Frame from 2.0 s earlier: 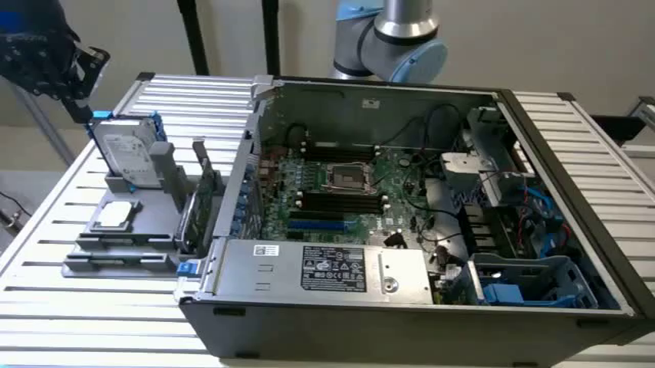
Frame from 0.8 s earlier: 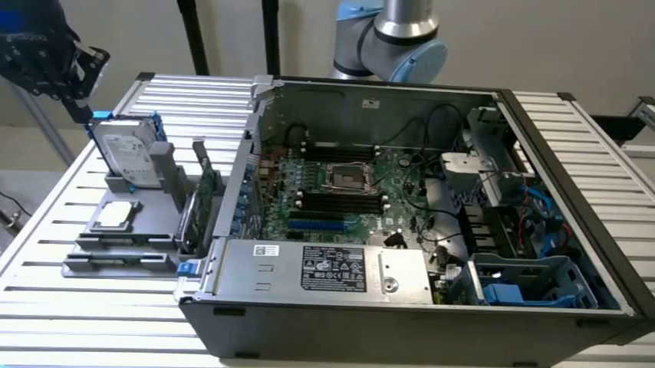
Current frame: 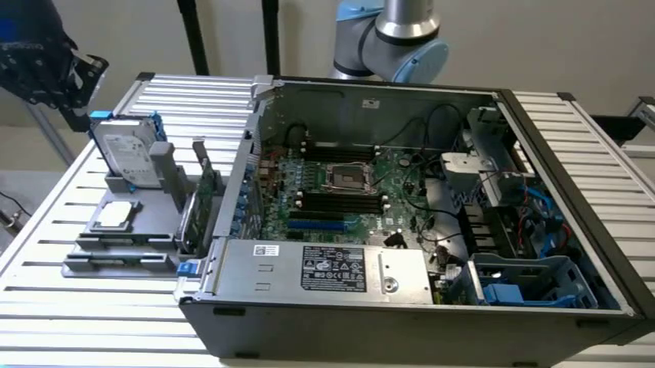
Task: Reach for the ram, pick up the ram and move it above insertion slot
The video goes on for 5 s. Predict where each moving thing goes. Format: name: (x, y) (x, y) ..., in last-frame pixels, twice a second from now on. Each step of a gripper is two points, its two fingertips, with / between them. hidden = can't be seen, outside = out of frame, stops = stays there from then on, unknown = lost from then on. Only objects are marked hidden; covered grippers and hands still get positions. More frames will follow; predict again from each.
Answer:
gripper: (69, 128)/(68, 128) (73, 139)/(72, 139) (79, 150)/(78, 150) (81, 165)/(80, 165) (83, 174)/(82, 174) stops

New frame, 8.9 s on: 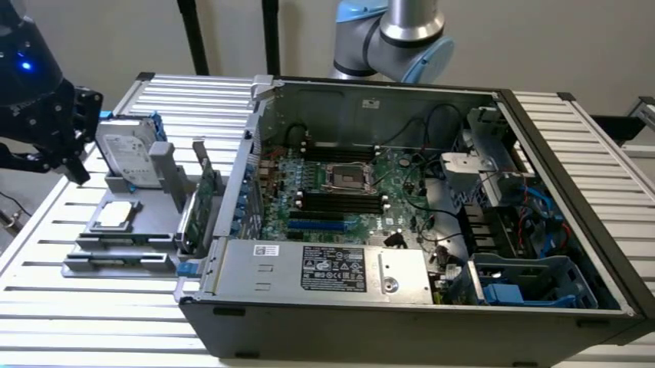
gripper: (79, 183)/(79, 183) (79, 184)/(79, 184) (79, 185)/(79, 185) (79, 186)/(79, 186) (79, 186)/(79, 186) (80, 186)/(79, 187) (82, 180)/(76, 193) (85, 180)/(77, 198) (88, 185)/(81, 203) (91, 190)/(84, 208) (93, 195)/(87, 212)

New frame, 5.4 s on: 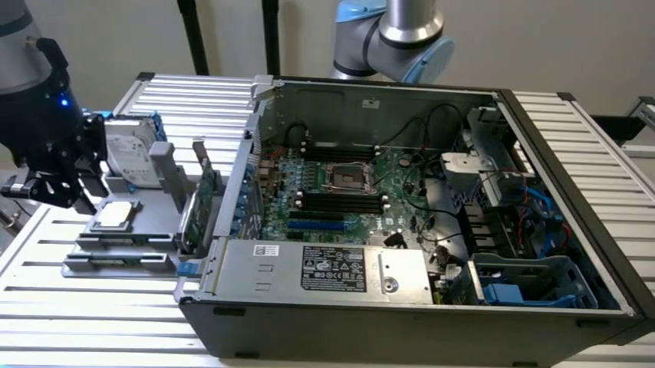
gripper: (96, 198)/(89, 216) (98, 203)/(92, 221) (101, 208)/(94, 226) (103, 213)/(97, 230) (105, 218)/(99, 235) (107, 223)/(101, 241) (109, 228)/(104, 246) (111, 233)/(106, 250) (113, 238)/(108, 256) (114, 243)/(110, 260) (116, 246)/(111, 263)

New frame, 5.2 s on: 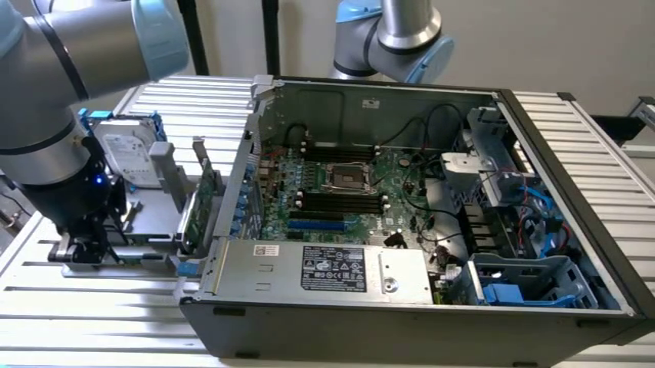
gripper: (116, 247)/(112, 264) (117, 248)/(113, 266) (118, 250)/(115, 267) (118, 251)/(115, 268) (119, 252)/(116, 269) (118, 252)/(115, 269) (119, 252)/(116, 269) (119, 252)/(116, 269) (119, 255)/(117, 267) stops

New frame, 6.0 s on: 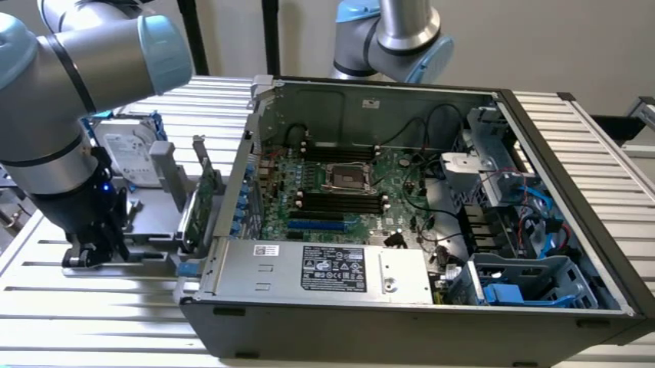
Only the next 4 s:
green RAM stick: (118, 259) (114, 255) (109, 248) (102, 239) (101, 229) (99, 218) (97, 208) (98, 196) (103, 184)
gripper: (117, 258)/(117, 260) (115, 255)/(115, 257) (111, 248)/(110, 250) (105, 239)/(105, 242) (102, 230)/(101, 232) (102, 219)/(101, 222) (104, 208)/(104, 210) (108, 195)/(108, 198) (115, 182)/(115, 185)

